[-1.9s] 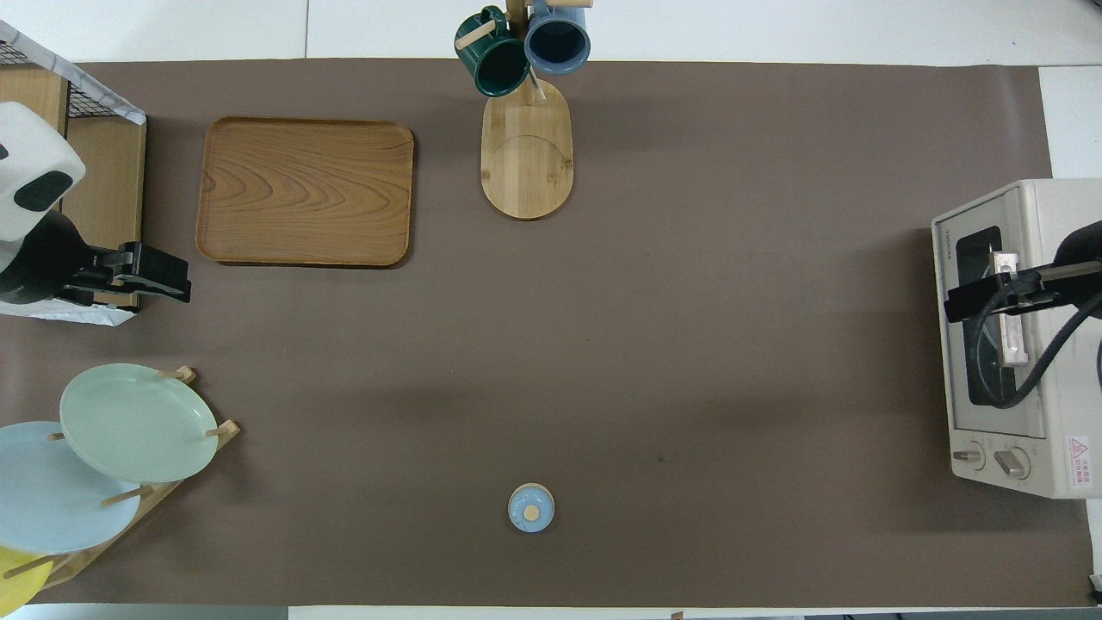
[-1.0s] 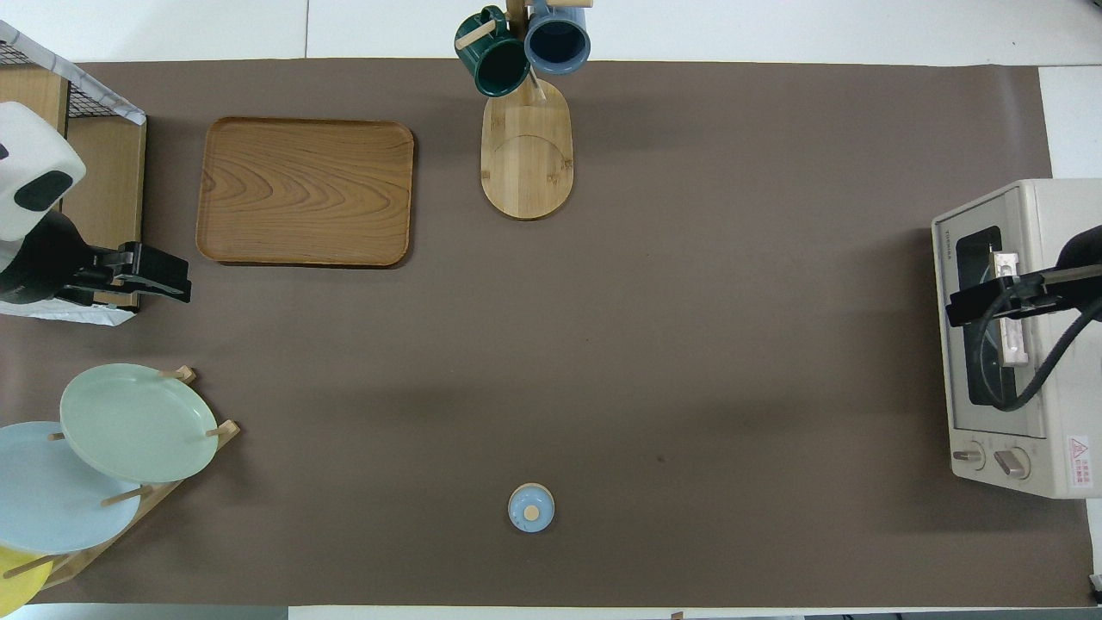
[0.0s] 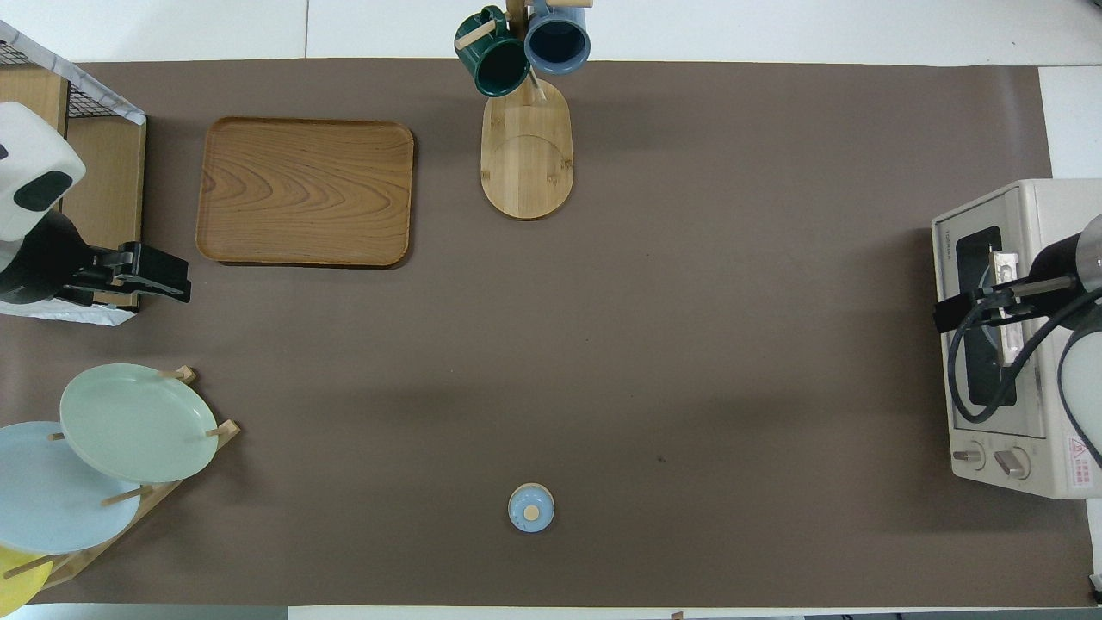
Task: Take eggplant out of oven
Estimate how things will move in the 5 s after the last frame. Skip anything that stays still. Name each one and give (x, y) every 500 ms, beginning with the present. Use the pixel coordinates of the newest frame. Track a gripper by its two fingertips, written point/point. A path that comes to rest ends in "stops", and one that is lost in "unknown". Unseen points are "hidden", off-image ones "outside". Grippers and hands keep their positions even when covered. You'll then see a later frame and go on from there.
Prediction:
toaster oven door: (988, 313) (988, 313) (988, 313) (986, 313) (961, 316) (918, 320) (900, 322) stops
robot's left gripper: (179, 289)/(87, 294) (179, 289)/(87, 294) (179, 289)/(87, 294) (180, 290)/(88, 293) (179, 290)/(87, 294) (175, 289)/(83, 294) (173, 289)/(81, 294) (174, 288)/(82, 293) (174, 272)/(82, 277) (184, 262)/(97, 268) (209, 263)/(127, 269)
robot's right gripper: (1016, 308)/(941, 320) (1009, 308)/(1003, 310) (1012, 317)/(1011, 317) (1011, 318)/(1010, 319) (972, 317)/(971, 317) (862, 310)/(861, 310) (836, 311)/(835, 311) (812, 310)/(812, 310) (823, 299)/(789, 303) (907, 307)/(874, 312) (912, 310)/(882, 315)

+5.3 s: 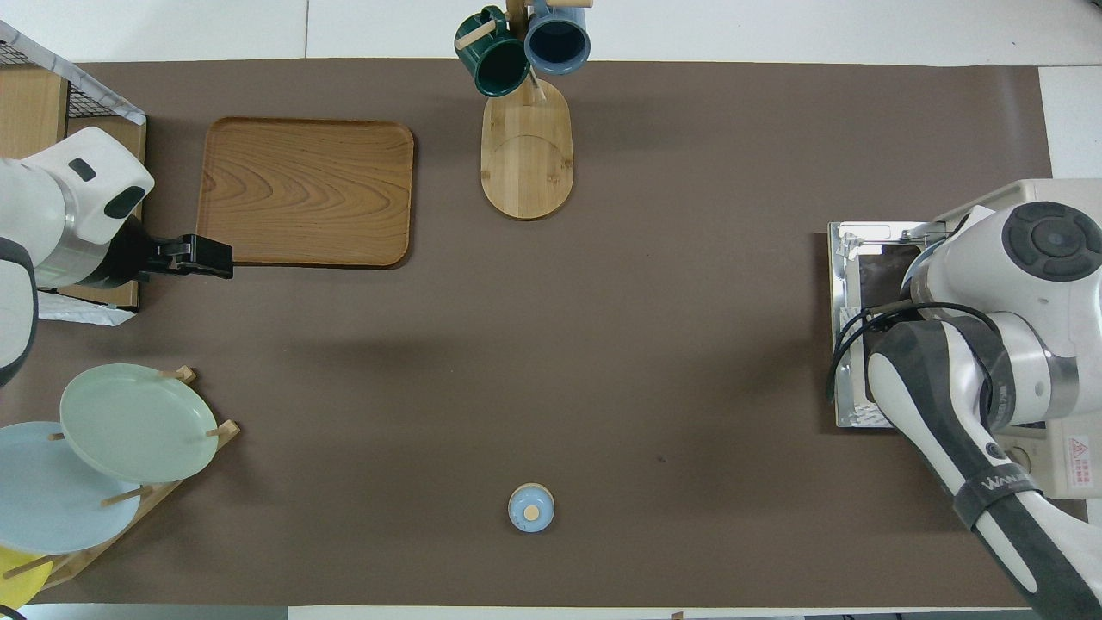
dark purple eggplant: hidden hidden hidden (617, 317) (554, 348) hidden (551, 351) stops
small light blue plate: hidden hidden hidden (594, 328) (532, 353) stops
toaster oven door: (892, 324) (892, 324) (892, 324) (892, 324) (892, 324) (892, 324) (892, 324) (894, 324) (916, 321) (959, 316) (988, 313)
robot's left gripper: (223, 266)/(144, 270) (228, 264)/(151, 268) (226, 262)/(149, 266) (189, 250)/(109, 257) (185, 250)/(104, 257) (190, 250)/(109, 256) (310, 265)/(233, 271) (484, 297)/(414, 295) (569, 327)/(506, 321) (578, 333)/(519, 327) (563, 330)/(530, 327)
robot's right gripper: (908, 318)/(884, 323) (893, 312)/(892, 312) (697, 321)/(695, 322) (523, 343)/(522, 343) (470, 356)/(466, 356) (531, 315)/(498, 317) (700, 293)/(700, 293) (799, 308)/(799, 308) (830, 307)/(830, 308) (982, 289)/(981, 289) (1019, 293)/(1018, 293)

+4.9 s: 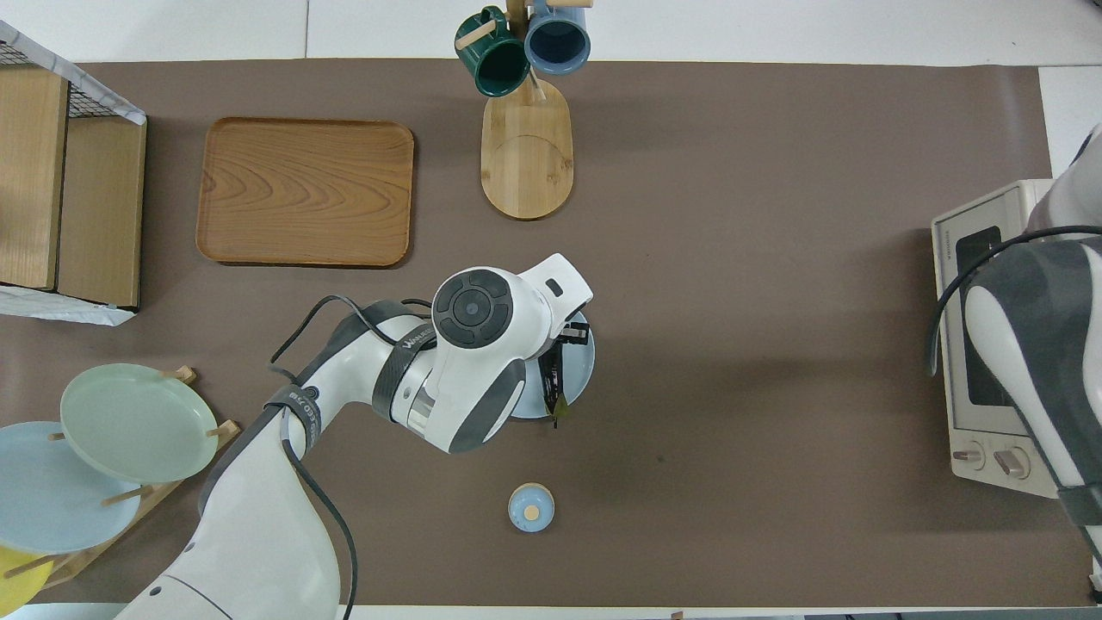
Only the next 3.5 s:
dark purple eggplant: (551, 356) (527, 344) (435, 269) (325, 203) (312, 185) (315, 184) (320, 185) (337, 184)
robot's left gripper: (566, 331)/(527, 327) (548, 321)/(520, 319) (447, 241)/(417, 243) (334, 178)/(304, 181) (319, 161)/(291, 162) (319, 161)/(268, 162) (251, 141)/(181, 145) (150, 222)/(56, 225)
robot's right gripper: (1015, 294)/(1014, 295) (1018, 277)/(990, 283) (1057, 275)/(966, 293) (1070, 293)/(974, 305) (1081, 299)/(986, 308) stops

